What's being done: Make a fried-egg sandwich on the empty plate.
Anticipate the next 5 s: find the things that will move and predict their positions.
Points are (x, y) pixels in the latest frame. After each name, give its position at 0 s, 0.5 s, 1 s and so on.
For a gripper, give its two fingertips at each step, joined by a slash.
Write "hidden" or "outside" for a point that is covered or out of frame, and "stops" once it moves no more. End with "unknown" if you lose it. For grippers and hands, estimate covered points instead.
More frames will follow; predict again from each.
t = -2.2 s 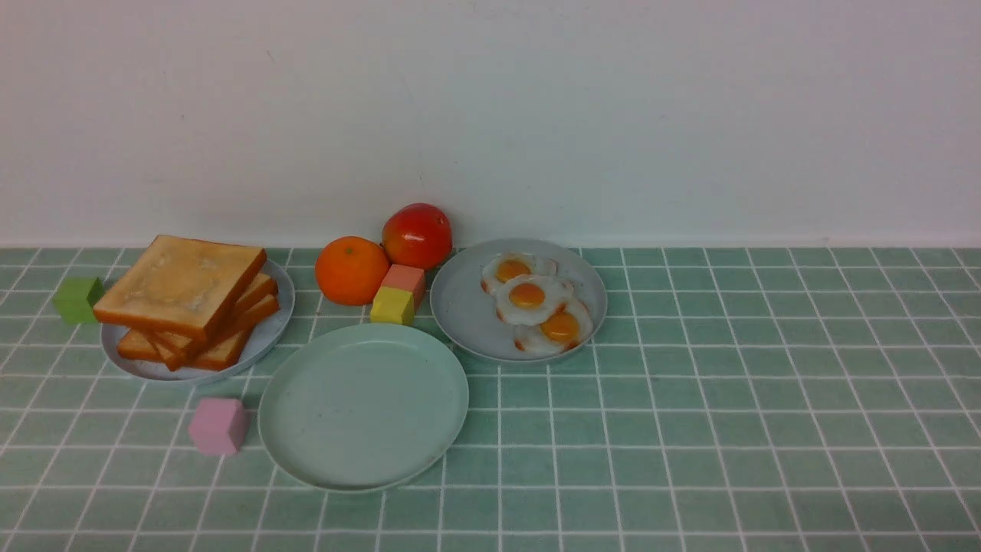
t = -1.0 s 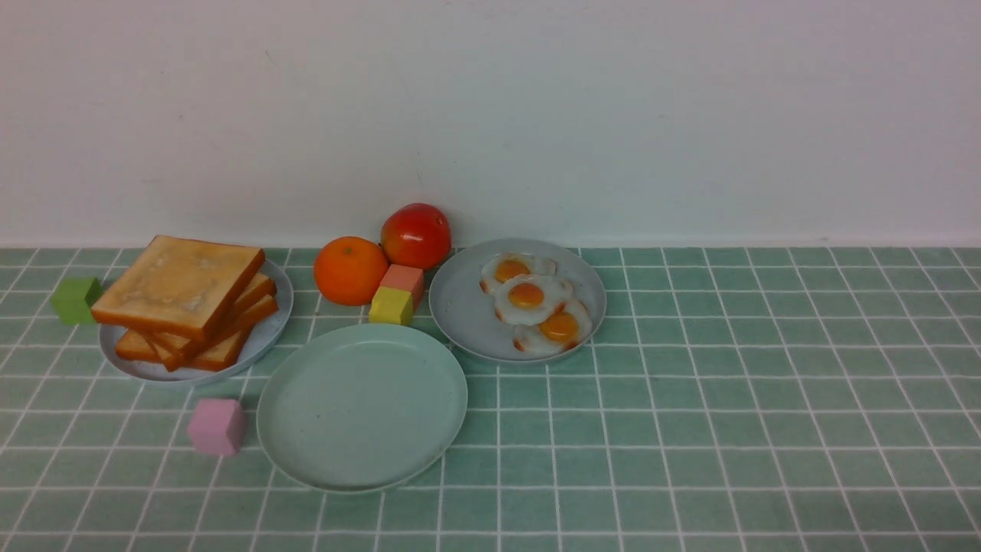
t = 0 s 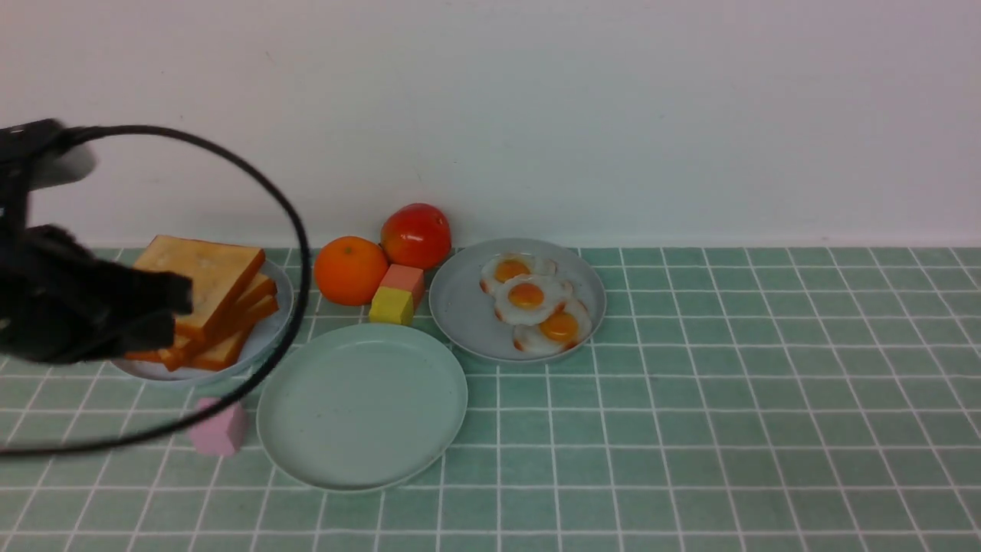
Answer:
toast slice: (181, 287) (181, 287) (181, 287) (180, 287) (179, 289) (176, 291) (172, 292) (205, 307) (291, 344) (353, 399) (360, 411)
robot's left gripper: (160, 335)/(160, 335) (212, 265)/(212, 265) (212, 261)/(258, 273) (225, 273)/(253, 280) (233, 279)/(240, 281) (213, 268)/(248, 280) (216, 287)/(243, 297) (207, 274)/(218, 278) (380, 350)/(390, 357) (401, 391)/(412, 401) (391, 293)/(453, 332)
robot's right gripper: outside (975, 443)/(978, 442) (965, 438)/(968, 436) (955, 432)/(959, 430) (952, 446)/(956, 443) (950, 447)/(955, 443) (949, 447)/(955, 443) (949, 449)/(955, 444) (947, 450)/(954, 444) (946, 458)/(957, 448) (896, 382)/(933, 359)

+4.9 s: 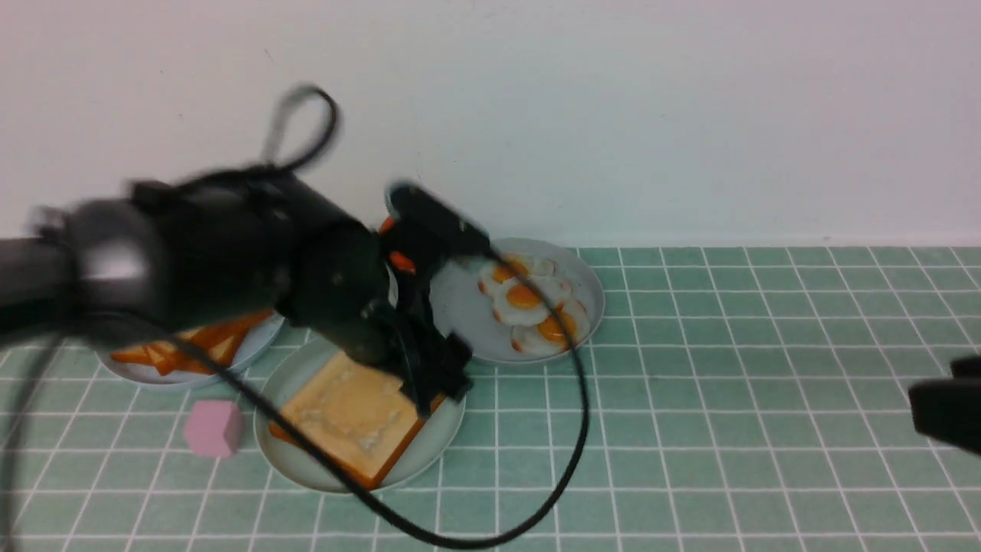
fried egg: (530, 297) (530, 297) (530, 297) (530, 297) (530, 297) (530, 297) (530, 297) (532, 258) (420, 327) (341, 385) (344, 397)
robot's left gripper: (391, 333)/(445, 381) (195, 280)/(195, 280) (49, 479)/(49, 479) (62, 445)/(62, 445) (63, 445)/(63, 445) (63, 444)/(63, 444) (63, 444)/(63, 444) (65, 477)/(66, 478) (15, 498)/(17, 499) outside/(2, 501) (0, 500)/(5, 503)
robot's right gripper: (918, 413)/(957, 386) (720, 298)/(735, 296) (579, 316)/(604, 316) (560, 281)/(588, 289) (548, 269)/(574, 277) (547, 275)/(574, 282) (547, 280)/(566, 286) (548, 227)/(553, 229) (448, 222)/(453, 223) (346, 345)/(352, 345) (357, 340)/(362, 341)

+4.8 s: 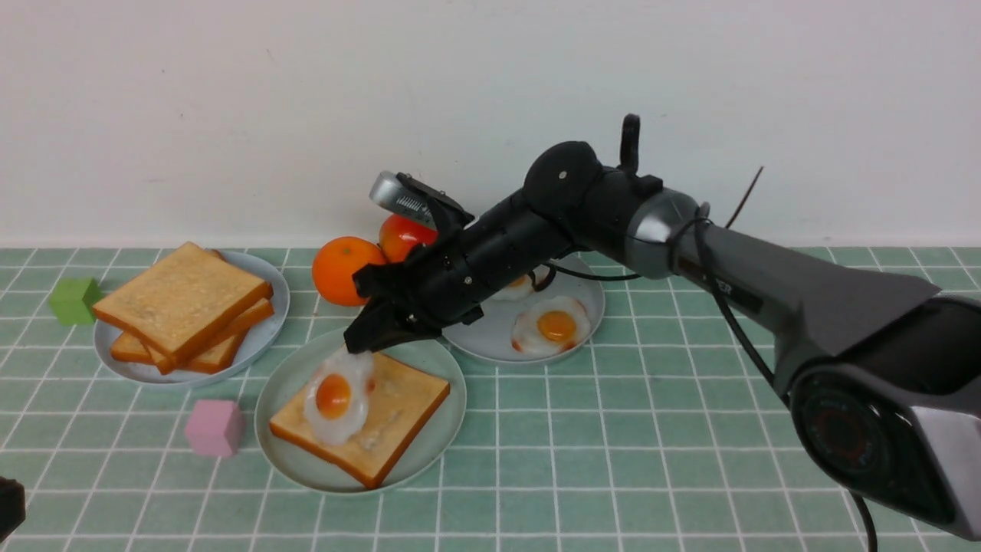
toast slice: (182, 301) (182, 301) (182, 301) (182, 301) (182, 301) (182, 301) (182, 301) (177, 298) (217, 296) (361, 372) (357, 385)
robot's left gripper: outside/(3, 501) (4, 504)/(10, 506) (111, 521)/(116, 522) (236, 364)/(236, 364) (178, 294)/(185, 298) (166, 311)/(208, 342) (181, 329)/(201, 346) (178, 328)/(188, 336) (219, 293)/(229, 300) (357, 392)/(366, 401) (354, 402)/(363, 409)
robot's right gripper: (349, 340)/(355, 341) (368, 351)/(390, 352) (550, 160)/(561, 157) (797, 225)/(800, 224) (864, 341)/(868, 338) (863, 323)/(869, 319) (862, 326)/(869, 321) (861, 328)/(871, 321) (860, 329)/(872, 321) (866, 343)/(878, 334) (866, 350)/(878, 341)

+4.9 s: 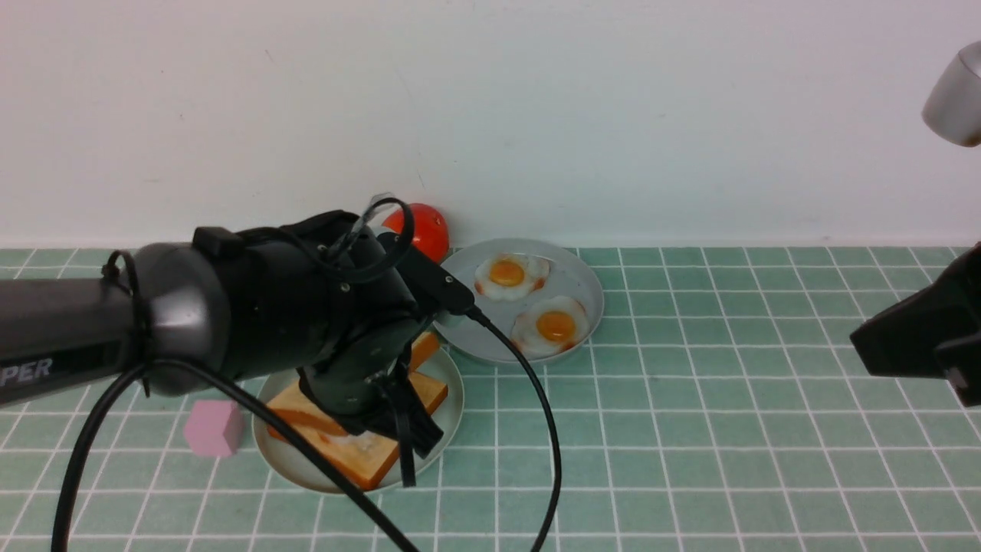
toast slice: (356, 382) (360, 397) stops
robot's left gripper: (353, 399)/(362, 406) (350, 399)/(381, 425) (375, 381)/(402, 397) (272, 356)/(272, 356) (213, 525)/(213, 525) (208, 545)/(208, 545) (208, 546)/(208, 546) (208, 549)/(208, 550) (207, 549)/(209, 550) outside outside
robot's right gripper: (866, 350)/(879, 341) (866, 350)/(879, 340) (873, 354)/(887, 344) outside outside outside outside outside stops

